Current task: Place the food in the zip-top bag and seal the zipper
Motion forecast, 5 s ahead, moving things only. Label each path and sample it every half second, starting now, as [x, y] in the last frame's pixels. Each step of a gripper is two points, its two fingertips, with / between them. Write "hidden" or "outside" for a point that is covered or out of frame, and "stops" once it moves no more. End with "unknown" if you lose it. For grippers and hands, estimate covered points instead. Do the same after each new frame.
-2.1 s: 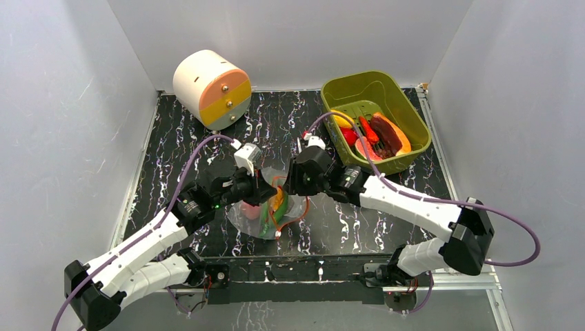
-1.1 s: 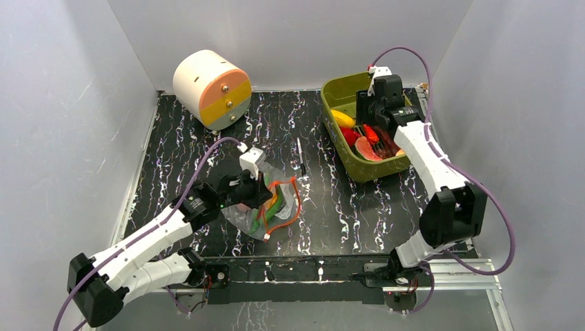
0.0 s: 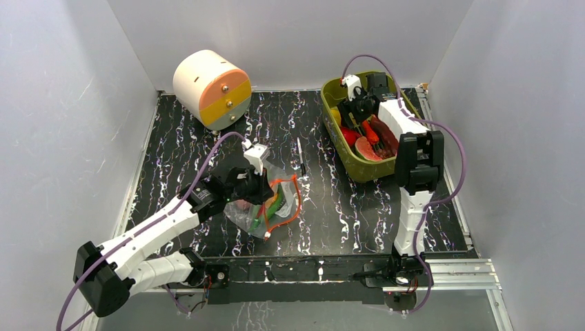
clear zip-top bag with orange zipper: [263, 201] [263, 200] [263, 198] [261, 194] [261, 187] [260, 186] [260, 193] [260, 193] [261, 196] [266, 197] [270, 197]
yellow toy fruit: [342, 119] [341, 118] [345, 112] [355, 97] [347, 104] [331, 134] [312, 183] [297, 203] [284, 203] [279, 195] [278, 189]
pink toy peach: [243, 201] [243, 201] [243, 200] [243, 198] [243, 193] [243, 192] [243, 195] hidden hidden [255, 202] [255, 203]
green toy cucumber: [274, 208] [274, 206] [274, 203] [273, 198] [271, 190] [270, 189] [270, 195] [268, 201] [268, 208] [273, 210] [278, 211]
orange toy carrot: [271, 198] [271, 197] [270, 194] [269, 189] [266, 181] [265, 179] [266, 183] [268, 189] [269, 194] hidden hidden
green toy chili pepper: [259, 215] [259, 214] [258, 212] [256, 209] [257, 201] [255, 200] [252, 206] [253, 210] [255, 212] [264, 213] [271, 213]
robot's left gripper: [273, 193]/[273, 193] [275, 191]/[275, 191] [274, 190]/[274, 190] [269, 186]/[269, 186] [268, 181]/[268, 181] [262, 169]/[262, 169] [261, 175]/[261, 175] [267, 195]/[267, 195] [269, 186]/[269, 186] [272, 188]/[272, 188] [278, 183]/[278, 183]
robot's right gripper: [342, 122]/[354, 113] [340, 123]/[349, 114] [344, 121]/[352, 115] [353, 109]/[363, 103] [362, 102]/[373, 97] [348, 113]/[360, 111] [316, 161]/[326, 159] [309, 201]/[319, 199] [295, 211]/[305, 209] [280, 204]/[290, 206] [277, 191]/[287, 196]

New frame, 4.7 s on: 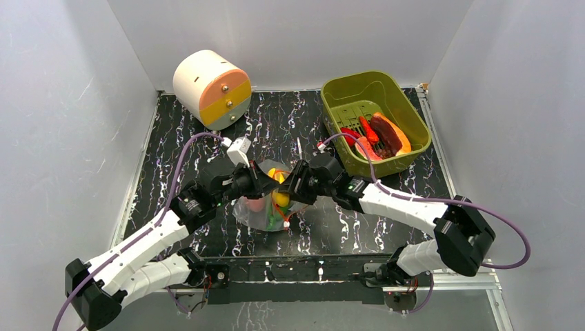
yellow toy fruit: [279, 189] [278, 189] [271, 184] [264, 181] stops
pink toy peach: [255, 202] [256, 204] [252, 205] [245, 202] stops
green toy chili pepper: [271, 213] [271, 214] [267, 213] [261, 206] [258, 205] [258, 211] [259, 215] [261, 215] [261, 214] [261, 213] [258, 210]
robot's left gripper: [279, 183]/[279, 183] [281, 182]/[281, 182] [277, 183]/[277, 183] [265, 186]/[265, 186] [262, 188]/[262, 188] [265, 191]/[265, 191] [269, 190]/[269, 190] [270, 190]/[270, 190] [271, 188]/[271, 188] [270, 187]/[270, 187] [267, 186]/[267, 186]
robot's right gripper: [278, 191]/[287, 196] [276, 193]/[286, 197] [277, 196]/[289, 198] [290, 159]/[306, 156] [337, 120]/[353, 118] [352, 123]/[369, 121] [351, 123]/[363, 121] [358, 119]/[368, 117] [360, 123]/[369, 122] [362, 121]/[365, 121] [364, 114]/[367, 113]

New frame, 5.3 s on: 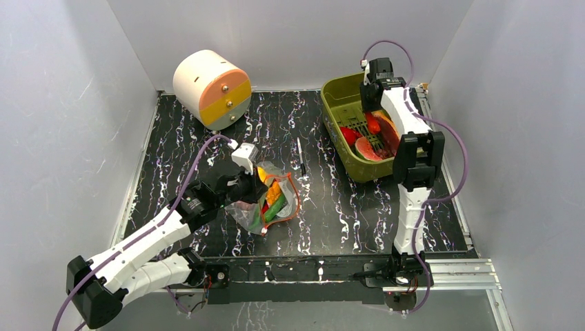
clear zip-top bag with orange zipper: [262, 198] [262, 198] [262, 196] [262, 198] [265, 201] [269, 204] [272, 207] [278, 210] [274, 210] [277, 205] [277, 205]
yellow toy fruit: [262, 180] [262, 180] [261, 180] [262, 184] [265, 188] [269, 191] [272, 193] stops
red toy chili pepper: [371, 119] [375, 106] [358, 112] [328, 141] [312, 166] [295, 188] [282, 204] [287, 206] [288, 213] stops
pink toy peach: [242, 200] [242, 200] [244, 201] [245, 203] [248, 208] [253, 212] [257, 215] [262, 224] [260, 222] stops
green toy cucumber: [275, 208] [274, 208] [274, 204] [274, 207] [277, 209] [281, 212] [283, 217] [290, 217] [287, 220] [288, 215] [288, 214]
orange toy carrot: [273, 193] [272, 193] [273, 189] [273, 192] [276, 196] [280, 199] [283, 202] stops
green toy chili pepper: [258, 208] [258, 208] [262, 194] [264, 195] [267, 202] [271, 206] [274, 209] [280, 211] [278, 206] stops
robot's left gripper: [267, 186]/[267, 186] [267, 187]/[267, 187] [265, 178]/[265, 178] [265, 180]/[265, 180] [265, 181]/[265, 181] [267, 184]/[267, 184] [269, 186]/[269, 186] [272, 189]/[272, 189] [275, 190]/[275, 190] [276, 185]/[276, 185] [279, 184]/[279, 184]
robot's right gripper: [366, 109]/[369, 108] [371, 94]/[375, 94] [351, 102]/[355, 101] [322, 130]/[325, 128] [305, 162]/[305, 158] [285, 196]/[283, 191] [277, 210]/[275, 206] [285, 210]/[283, 206] [290, 216]/[283, 198] [297, 226]/[290, 205] [294, 227]/[291, 214]

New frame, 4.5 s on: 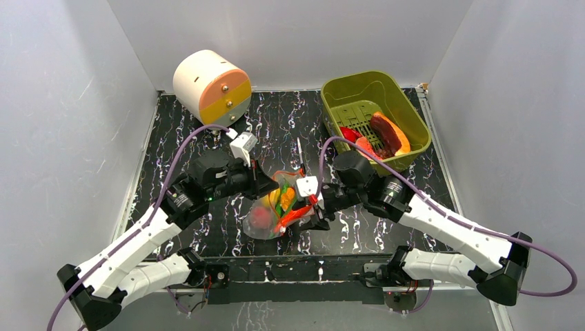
red toy chili pepper: [293, 215] [289, 216] [283, 217] [275, 213] [275, 209] [276, 209] stops
green toy chili pepper: [279, 202] [280, 206] [278, 210] [270, 212] [268, 209] [266, 208] [264, 211] stops
robot's left gripper: [278, 184]/[278, 184] [279, 183]/[279, 183] [271, 181]/[279, 184] [253, 176]/[262, 188] [257, 194]/[262, 208] [257, 192]/[263, 205] [253, 190]/[259, 201] [257, 195]/[259, 198] [263, 199]/[263, 199] stops
robot's right gripper: [296, 228]/[292, 213] [293, 229]/[290, 216] [285, 219]/[285, 219] [276, 208]/[276, 208] [273, 198]/[273, 198] [272, 199]/[272, 199] [272, 204]/[272, 204] [272, 204]/[272, 204] [272, 205]/[272, 204] [272, 200]/[274, 184] [264, 203]/[264, 194]

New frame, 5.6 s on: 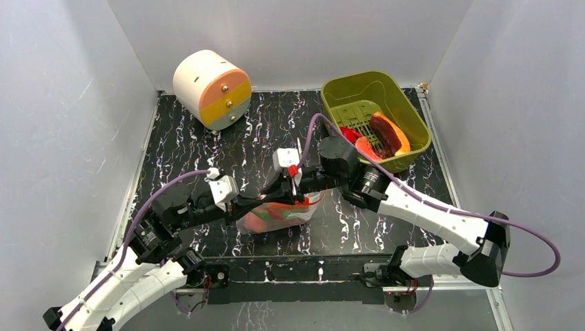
clear zip-top bag with orange zipper: [280, 207] [279, 209] [278, 209] [279, 209] [279, 210] [280, 210] [280, 210] [279, 211] [271, 214] stops
pink toy peach: [254, 222] [254, 223] [253, 223] [253, 223] [252, 222] [253, 222] [253, 222] [252, 222] [246, 225] [246, 231] [249, 232]
green toy chili pepper: [264, 215] [263, 217] [262, 216] [261, 215] [261, 215] [261, 215] [262, 215] [261, 215] [256, 215] [253, 219] [252, 219]
robot's left gripper: [263, 201]/[263, 201] [261, 202]/[261, 202] [259, 202]/[259, 202] [264, 197]/[266, 203] [263, 200]/[263, 200] [262, 197]/[263, 201] [269, 197]/[270, 200] [268, 197]/[268, 197] [262, 193]/[262, 193] [254, 191]/[254, 191] [249, 191]/[249, 191]
robot's right gripper: [260, 200]/[260, 197] [262, 200]/[262, 199] [266, 199]/[266, 198] [268, 198]/[268, 197] [270, 201]/[270, 200] [278, 198]/[278, 197] [277, 200]/[277, 199] [276, 199]/[276, 198] [276, 196]/[276, 195] [286, 194]/[286, 193] [301, 193]/[301, 192]

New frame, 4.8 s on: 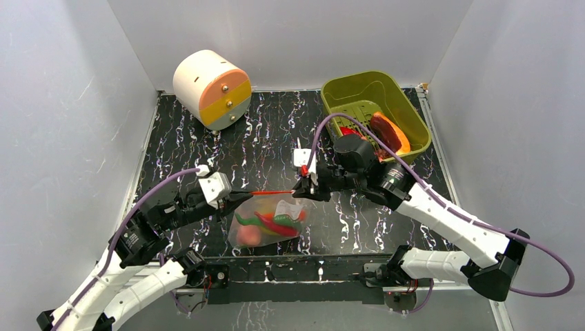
clear zip-top bag with orange zipper: [269, 219] [268, 214] [270, 212] [272, 211] [273, 207] [265, 202] [243, 191] [230, 186] [222, 187] [210, 193] [208, 197]
yellow toy fruit: [266, 220] [266, 213] [266, 212] [267, 213] [267, 209] [261, 215] [245, 210] [231, 205] [230, 201] [224, 198] [224, 198]
red toy chili pepper: [275, 226] [275, 221] [274, 221] [274, 222] [277, 219] [271, 215] [251, 201] [237, 194] [230, 188] [213, 182] hidden
pink toy peach: [249, 235] [249, 228] [249, 226] [250, 225] [253, 222] [243, 224] [229, 223] [217, 220] [216, 219] [205, 214] [204, 214]
green toy cucumber: [286, 221] [285, 218] [285, 219] [286, 219] [287, 215] [279, 210] [257, 194] [240, 185] [235, 180] hidden hidden
orange toy carrot: [287, 216] [287, 212] [287, 213] [289, 214] [291, 210] [280, 204] [256, 188] [239, 178] [229, 174] [217, 175] hidden
green toy chili pepper: [252, 221] [250, 216] [249, 215] [249, 215] [250, 212] [245, 209] [231, 203] [224, 198] [227, 195] [211, 191] [209, 192]
robot's left gripper: [252, 192]/[252, 192] [246, 189]/[246, 189] [243, 190]/[243, 190] [239, 187]/[239, 187] [240, 184]/[240, 184] [233, 174]/[233, 174] [200, 167]/[200, 167] [187, 169]/[187, 169] [166, 172]/[195, 167] [186, 162]/[216, 159] [221, 160]/[245, 163]
robot's right gripper: [292, 193]/[292, 192] [306, 193]/[306, 192] [317, 196]/[317, 195] [326, 193]/[327, 192] [326, 187]/[326, 185] [325, 183]/[336, 159] [327, 179]/[345, 150] [323, 178]/[341, 148] [318, 171]/[340, 148] [308, 158]/[334, 153] [302, 159]/[326, 159]

